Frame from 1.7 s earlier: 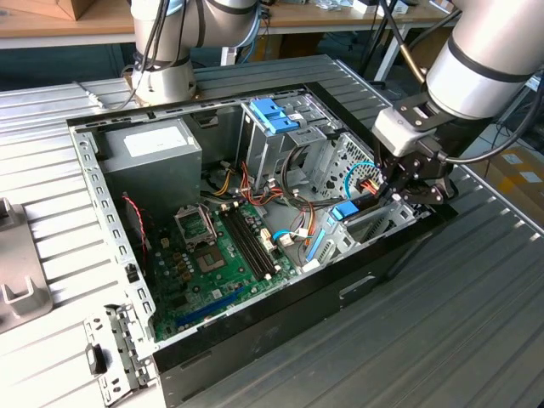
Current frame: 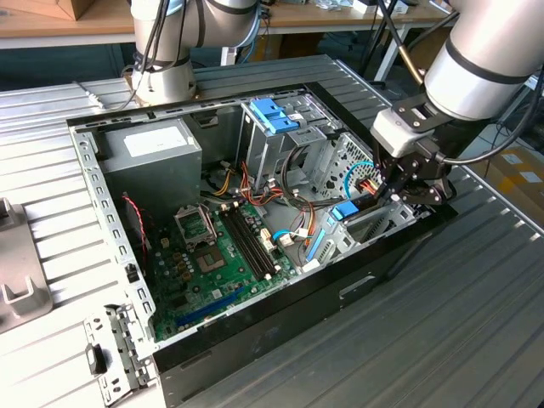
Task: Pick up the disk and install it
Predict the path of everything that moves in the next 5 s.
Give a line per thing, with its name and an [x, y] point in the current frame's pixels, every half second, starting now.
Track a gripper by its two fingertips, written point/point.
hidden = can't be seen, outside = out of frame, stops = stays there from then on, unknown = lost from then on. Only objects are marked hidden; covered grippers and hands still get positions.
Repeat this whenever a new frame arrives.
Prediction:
gripper: [385, 195]/[388, 199] [384, 195]/[387, 199] [378, 189]/[382, 193] [373, 191]/[376, 195] [371, 190]/[377, 197] [370, 188]/[379, 199] [371, 185]/[380, 196] [374, 181]/[382, 191] [380, 186]/[380, 186] [380, 187]/[380, 187] [385, 185]/[385, 185]

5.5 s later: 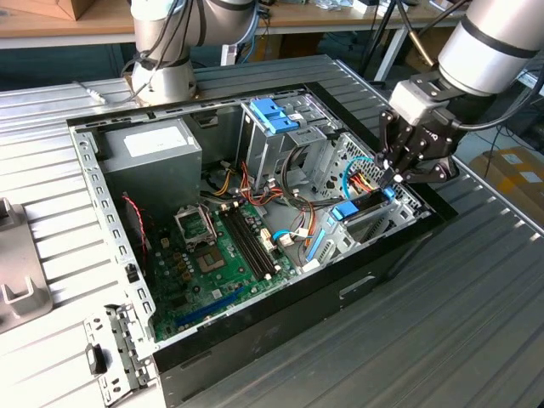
gripper: [389, 183]/[389, 183] [393, 179]/[393, 180] [398, 176]/[398, 177] [398, 176]/[398, 177] [398, 176]/[399, 177] [398, 176]/[399, 177] [394, 172]/[403, 181] [392, 168]/[406, 184] [395, 163]/[409, 179] [394, 155]/[409, 171] [392, 153]/[407, 169]

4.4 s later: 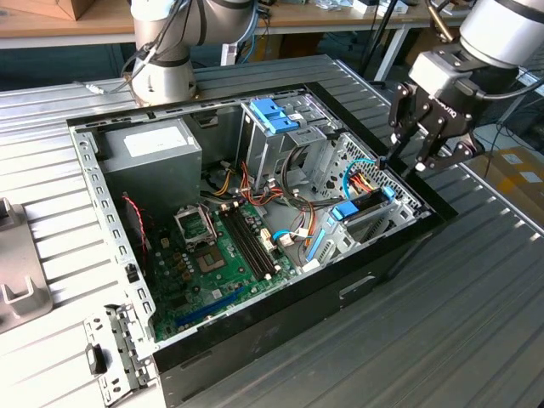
gripper: [395, 157]/[410, 172] [392, 153]/[407, 169] [389, 154]/[404, 170] [385, 156]/[400, 172] [383, 157]/[398, 173] [382, 158]/[397, 174] [381, 158]/[396, 174] [382, 160]/[394, 173] [387, 165]/[389, 168] stops

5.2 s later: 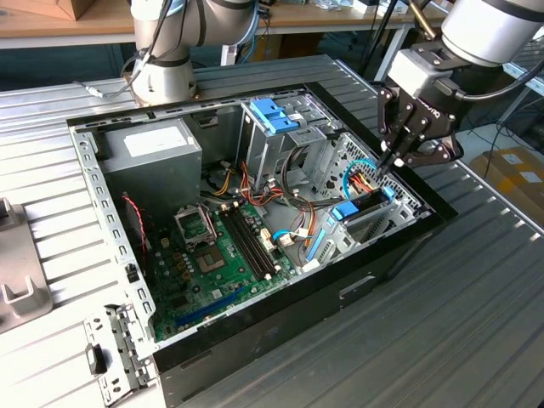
gripper: [387, 166]/[389, 169] [386, 171]/[389, 174] [383, 175]/[386, 179] [379, 180]/[381, 183] [378, 181]/[381, 184] [376, 183]/[379, 186] [373, 185]/[376, 188] [372, 184]/[376, 188] [370, 181]/[379, 192] [369, 181]/[378, 192] [373, 185]/[375, 188]

